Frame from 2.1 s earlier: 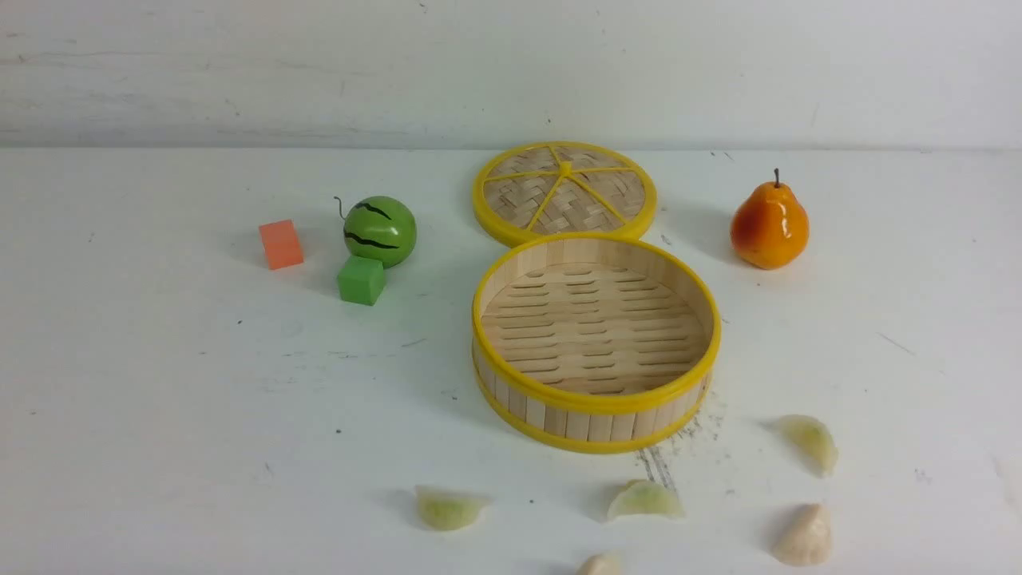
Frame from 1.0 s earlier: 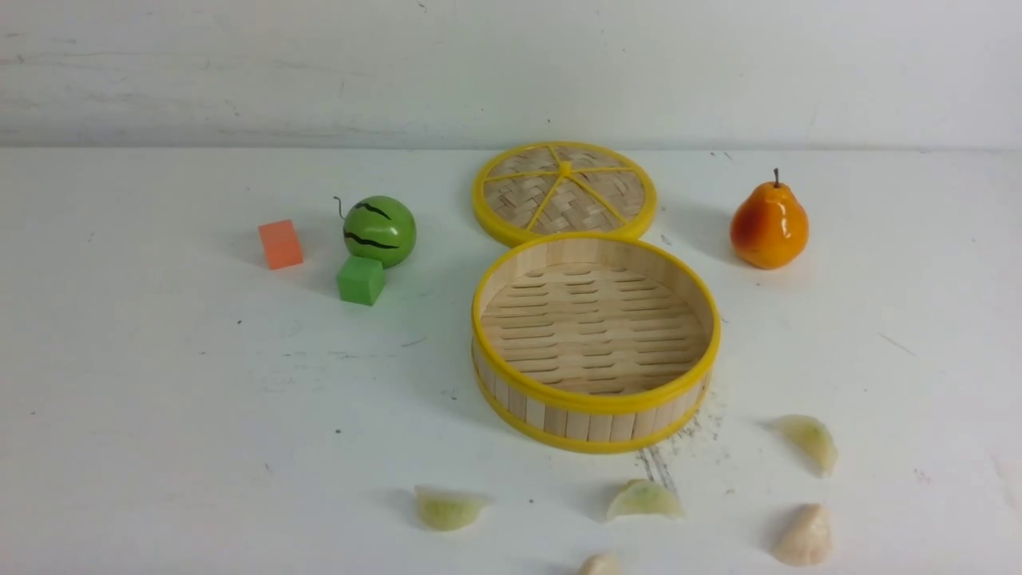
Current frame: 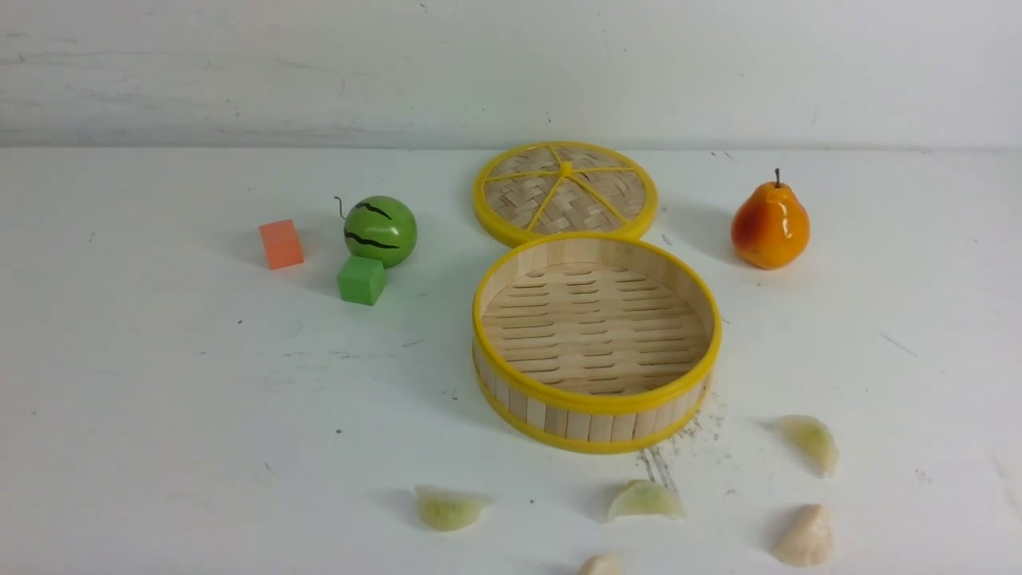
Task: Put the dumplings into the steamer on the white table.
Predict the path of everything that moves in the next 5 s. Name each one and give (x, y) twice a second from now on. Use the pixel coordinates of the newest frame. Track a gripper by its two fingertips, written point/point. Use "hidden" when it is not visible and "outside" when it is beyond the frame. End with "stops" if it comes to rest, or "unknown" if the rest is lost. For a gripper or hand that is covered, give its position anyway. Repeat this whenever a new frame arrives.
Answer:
green dumpling: (449, 510) (449, 510) (449, 510) (449, 510) (449, 510) (449, 510) (449, 510) (506, 419) (563, 329) (605, 290) (611, 307)
robot's left gripper: outside (12, 555)/outside (67, 558)/(50, 526) (63, 463)/(64, 463) (179, 498)/(179, 498) (367, 445)/(388, 461) (441, 448)/(468, 503) (441, 503)/(452, 524) (552, 237)/(579, 244) (613, 281)/(637, 283) (591, 302)/(650, 307)
robot's right gripper: outside outside outside outside (816, 460)/(816, 459) (843, 539)/(844, 538) (842, 535)/(843, 534) (846, 528)/(847, 526) (846, 533)/(849, 531) (904, 557)/(907, 553) (915, 553)/(918, 548)

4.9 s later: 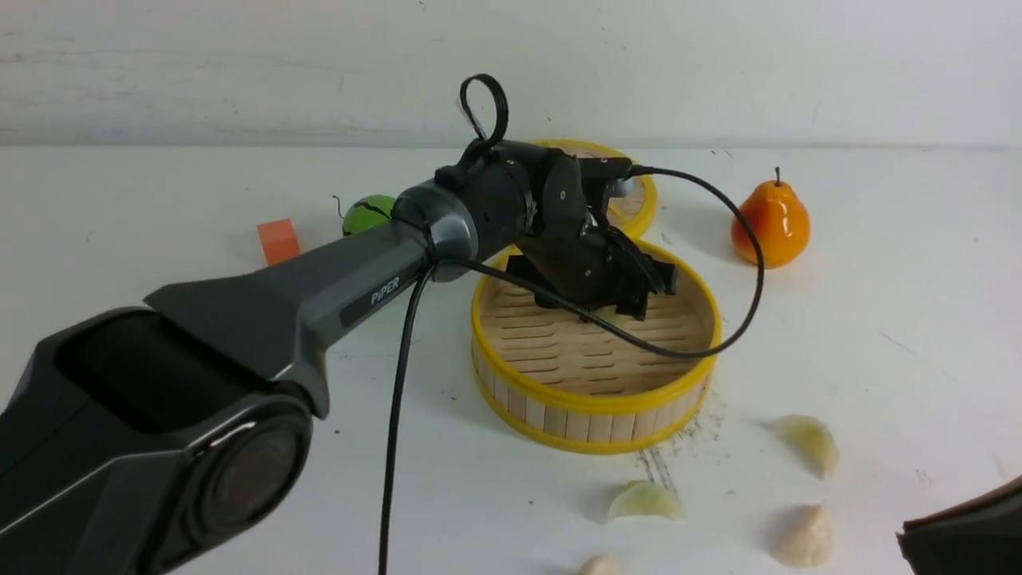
white dumpling: (600, 570) (600, 570) (600, 570) hidden hidden (573, 413) (534, 295) (537, 313) (539, 310) hidden hidden
robot's left gripper: (596, 309)/(648, 314) (557, 144)/(635, 147) (533, 335)/(605, 363) (565, 521)/(625, 560) outside (571, 335)/(605, 351) (527, 290)/(555, 295) (517, 313)/(570, 324) (660, 376)/(695, 420) (632, 500)/(654, 539) (631, 512)/(653, 545)
robot's right gripper: (915, 554)/(918, 549) (912, 535)/(915, 530) (980, 552)/(986, 548) (986, 535)/(994, 530) (985, 536)/(994, 530) (980, 522)/(991, 515) (973, 529)/(984, 521) outside/(971, 571) outside outside outside

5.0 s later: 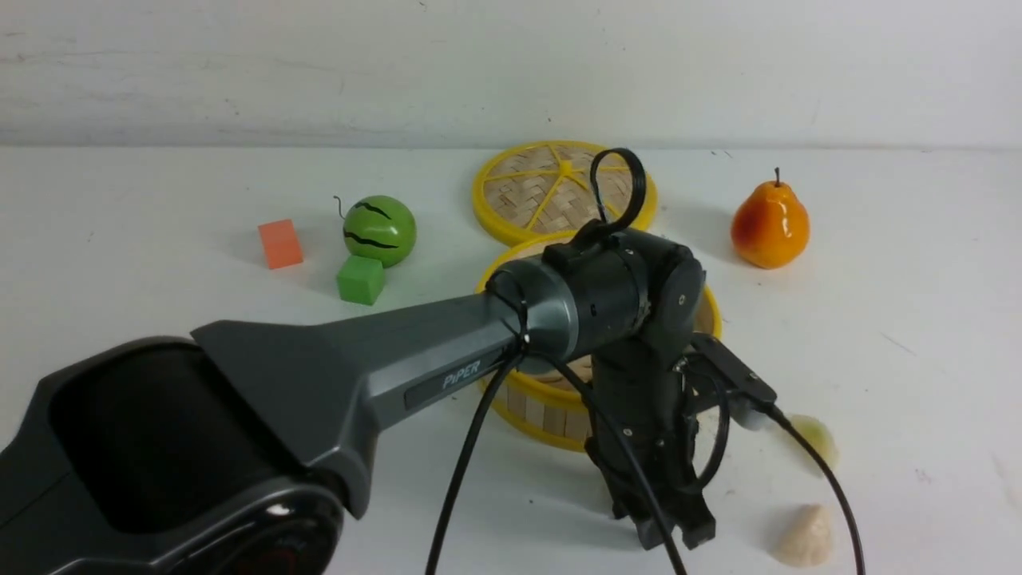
green dumpling: hidden (642, 486) (642, 486) (642, 486) (649, 493) (656, 430) (584, 356) (538, 345) stops
robot's left gripper: (631, 512)/(653, 545) (655, 451)/(656, 451) (630, 491)/(630, 491) (637, 445)/(654, 502) (643, 467)/(662, 526) (641, 497)/(653, 520) (543, 285)/(568, 292) (518, 349)/(548, 359) (496, 129)/(526, 136) (290, 368)/(290, 368) (148, 564)/(148, 564)
robot's right gripper: outside outside outside outside outside outside outside outside (928, 416)/(934, 415) (786, 427)/(847, 405) (799, 428)/(820, 419)

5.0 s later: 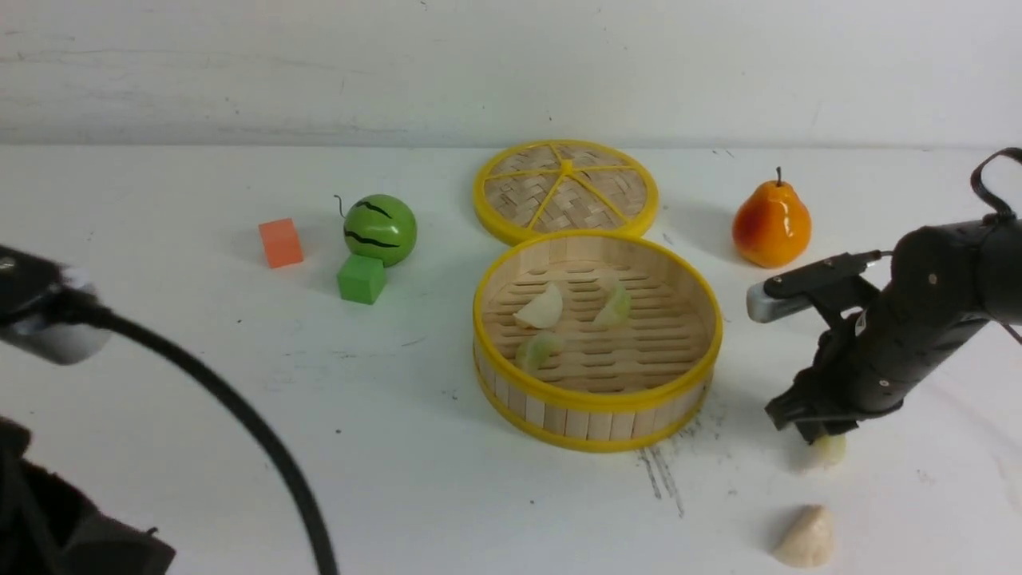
green dumpling: (824, 442) (733, 398) (625, 376) (601, 373) stops
white dumpling: (805, 537) (805, 537) (805, 537) (805, 537) (805, 537) (808, 540) (792, 529) (695, 393) (663, 346) stops
robot's left gripper: (148, 564)/(148, 564) (80, 537)/(80, 537) outside outside outside outside outside outside outside stops
robot's right gripper: (799, 428)/(820, 419) (620, 286)/(641, 275) (581, 361)/(618, 346) (716, 407)/(773, 384) (800, 506)/(870, 506) (774, 528)/(840, 538) (766, 525)/(803, 523) (640, 299)/(671, 292) (644, 331)/(688, 322) (732, 165)/(765, 155) (967, 296)/(967, 296)

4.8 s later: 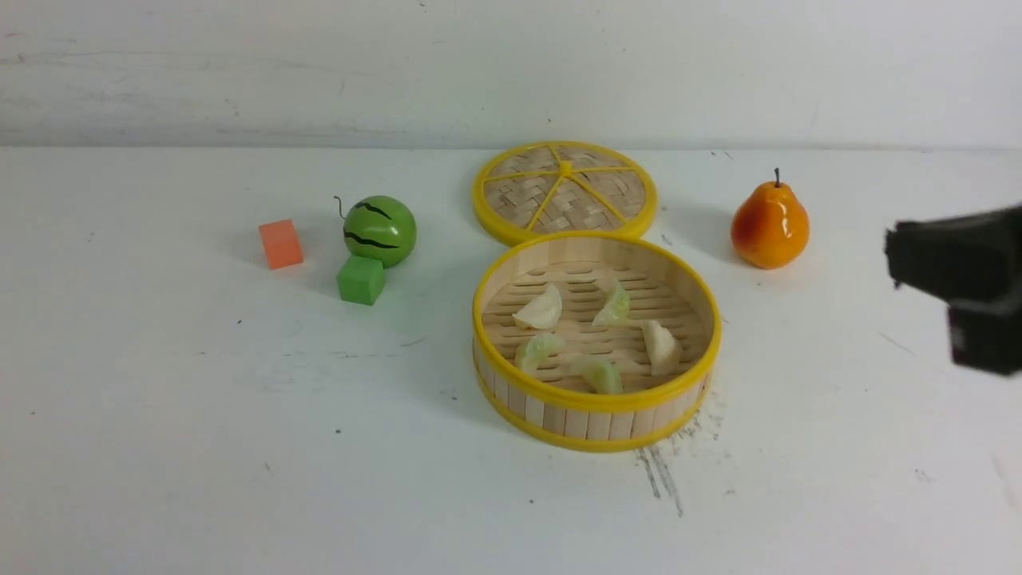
robot's right gripper: (893, 243)/(893, 243) (999, 341)/(999, 341) outside outside outside outside stops

